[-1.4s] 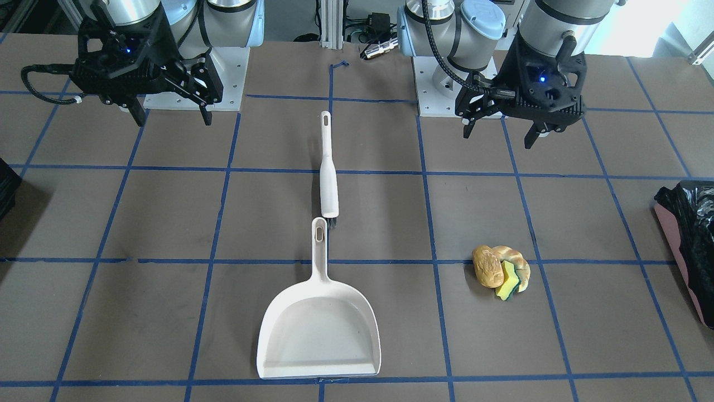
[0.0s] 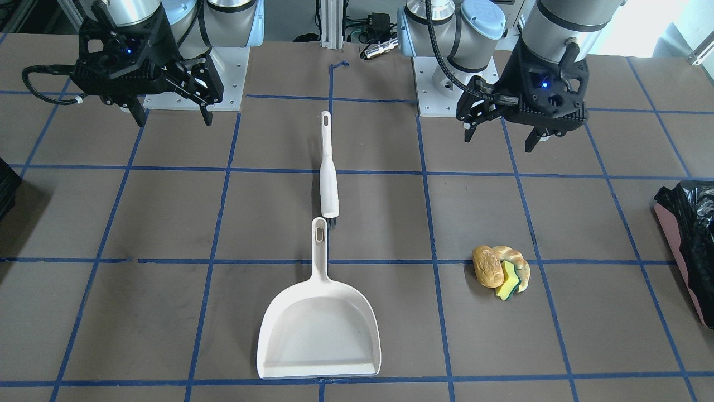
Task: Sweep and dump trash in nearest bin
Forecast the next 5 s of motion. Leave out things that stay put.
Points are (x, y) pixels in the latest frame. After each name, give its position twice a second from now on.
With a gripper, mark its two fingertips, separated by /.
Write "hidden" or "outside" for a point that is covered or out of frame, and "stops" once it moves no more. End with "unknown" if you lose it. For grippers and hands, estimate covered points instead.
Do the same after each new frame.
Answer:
robot's left gripper: (523, 149)/(468, 140) (523, 147)/(469, 138) (521, 148)/(468, 141) (514, 170)/(462, 168) (490, 209)/(439, 207) (446, 249)/(395, 245) (395, 268)/(346, 264) (364, 278)/(318, 275) (350, 264)/(306, 260) (344, 252)/(305, 249) (334, 250)/(307, 248)
robot's right gripper: (207, 121)/(146, 122) (207, 122)/(146, 123) (205, 122)/(142, 122) (204, 122)/(142, 121) (262, 116)/(206, 121) (327, 116)/(282, 122) (341, 131)/(303, 136) (337, 135)/(303, 139) (340, 132)/(310, 136) (337, 132)/(312, 135) (330, 134)/(320, 135)

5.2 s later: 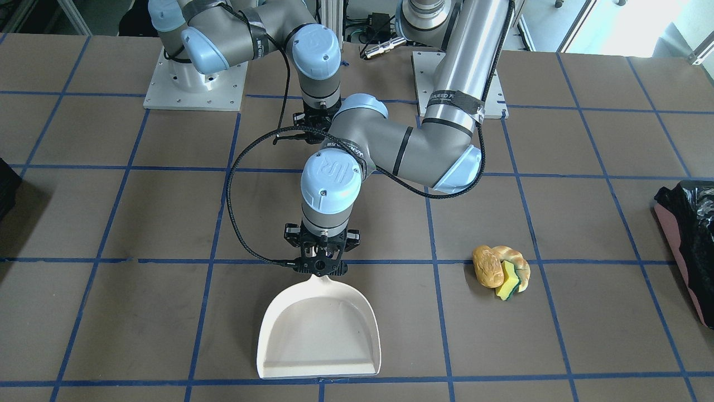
white hand brush: hidden hidden (312, 174) (310, 178) (308, 182) (330, 189) (367, 198) (404, 207) (433, 218) (462, 231) (476, 233)
white dustpan: (319, 315) (324, 318) (333, 321) (382, 316) (430, 311) (478, 299) (525, 282) (572, 266) (584, 263) stops
robot's left gripper: (332, 249)/(307, 247) (326, 247)/(311, 246) (353, 253)/(338, 250) (433, 259)/(417, 253) (490, 250)/(476, 240) (550, 246)/(538, 232) (609, 243)/(601, 227) (647, 250)/(640, 235) (664, 260)/(658, 246) (662, 258)/(657, 244) (658, 260)/(653, 246)
robot's right gripper: (330, 134)/(320, 135) (330, 132)/(320, 132) (333, 130)/(324, 128) (333, 139)/(325, 134) (340, 147)/(332, 141) (372, 162)/(364, 155) (408, 170)/(399, 164) (441, 172)/(433, 166) (467, 175)/(458, 170) (493, 191)/(483, 185) (500, 192)/(490, 187)

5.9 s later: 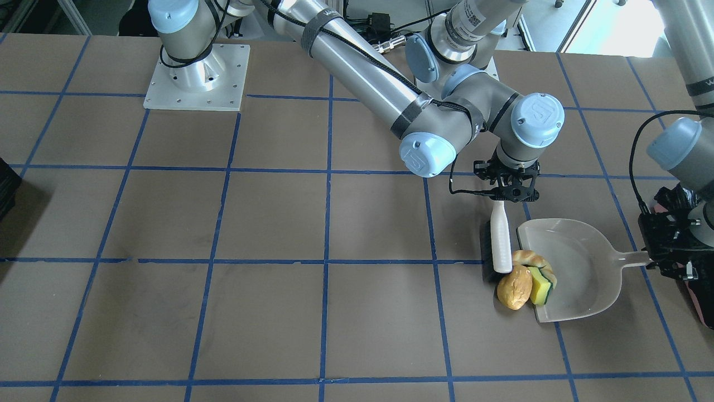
white hand brush: (499, 236) (511, 232) (523, 227) (511, 234) (499, 250) (514, 266) (530, 275) (538, 264) (482, 252) (427, 239) (369, 217)
white dustpan: (579, 269) (578, 269) (576, 268) (576, 268) (576, 268) (576, 268) (576, 268) (576, 268) (577, 271) (579, 273) (601, 263)
golden bread roll: (514, 288) (517, 289) (519, 289) (520, 289) (526, 290) (541, 291) (558, 290) (577, 286) (578, 288) (580, 291) (606, 280)
pale croissant: (537, 266) (552, 263) (566, 261) (573, 260) (572, 260) (572, 260) (572, 258) (572, 253) (572, 255) (571, 258) (591, 247)
yellow-green sponge: (539, 286) (550, 286) (561, 286) (566, 286) (566, 285) (567, 284) (572, 281) (586, 274) (587, 276) (589, 278) (612, 265)
robot's left gripper: (647, 265)/(643, 251) (643, 264)/(639, 250) (642, 264)/(637, 250) (642, 264)/(637, 250) (642, 264)/(637, 250) (642, 264)/(637, 250) (642, 264)/(637, 250) (641, 264)/(637, 250) (635, 265)/(630, 251) (631, 267)/(625, 253) (661, 252)/(653, 239)
robot's right gripper: (502, 181)/(491, 181) (507, 177)/(497, 181) (509, 170)/(499, 174) (515, 171)/(503, 171) (507, 207)/(496, 204) (512, 231)/(500, 229) (509, 214)/(499, 217) (511, 207)/(501, 212) (489, 201)/(478, 204) (435, 188)/(424, 188) (363, 156)/(352, 156)

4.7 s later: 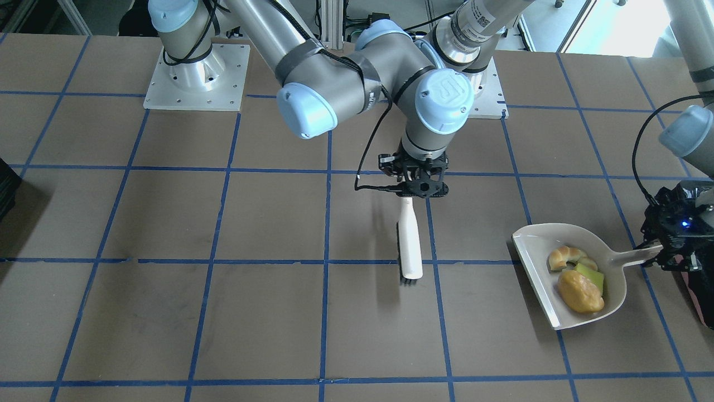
white hand brush: (409, 236) (351, 209) (328, 198) (327, 197) stops
white dustpan: (579, 274) (612, 259) (650, 245) (693, 232) hidden hidden hidden hidden hidden hidden hidden
golden bread roll: (580, 291) (618, 274) (659, 258) (702, 243) hidden hidden hidden hidden hidden hidden hidden
pale croissant: (571, 259) (600, 241) (641, 227) (688, 215) hidden hidden hidden hidden hidden hidden hidden
yellow-green sponge: (589, 279) (622, 258) hidden hidden hidden hidden hidden hidden hidden hidden hidden
robot's left gripper: (640, 264)/(633, 251) (672, 243)/(663, 230) outside/(706, 204) outside outside outside outside outside outside outside outside
robot's right gripper: (413, 179)/(402, 179) (348, 150)/(336, 149) (335, 151)/(325, 150) (340, 149)/(329, 148) (340, 150)/(330, 149) (339, 154)/(328, 153) (339, 161)/(318, 157) (347, 174)/(307, 166) (331, 156)/(285, 146) (321, 116)/(271, 107) (275, 117)/(219, 114)

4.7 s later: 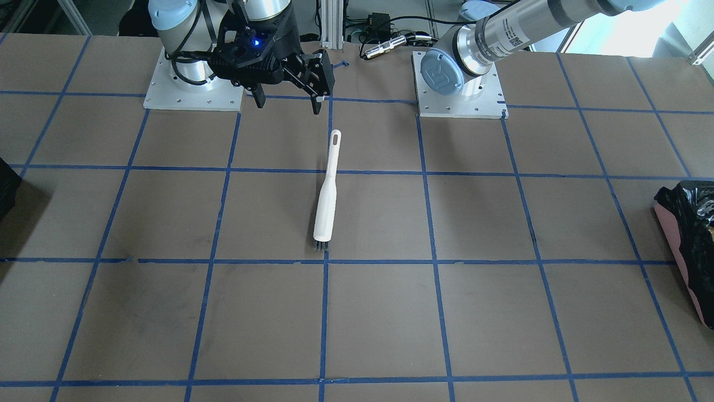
white dustpan: hidden hidden hidden hidden (636, 324) (546, 324) (458, 325) (397, 329) (361, 336) (337, 344) (322, 348)
robot's left gripper: outside outside outside outside (703, 249)/(679, 237) (588, 238)/(567, 230) (494, 243)/(476, 236) (422, 245)/(405, 240) (375, 261)/(358, 257) (345, 268)/(328, 266) (341, 269)/(324, 268)
robot's right gripper: (315, 111)/(264, 105) (248, 121)/(189, 119) (197, 120)/(134, 120) stops

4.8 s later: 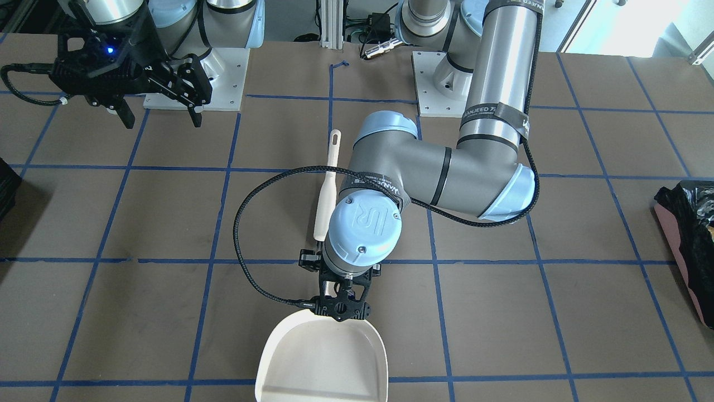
white dustpan: (324, 349) (321, 346) (318, 342) (315, 338) (315, 335) stops
robot's left gripper: (342, 271)/(326, 269) (337, 267)/(321, 265) (335, 265)/(319, 264) (329, 262)/(313, 261) (330, 261)/(313, 259) (343, 262)/(299, 258) (355, 253)/(308, 249) (391, 238)/(343, 237) (425, 207)/(376, 208) (457, 153)/(404, 153) (481, 111)/(428, 110)

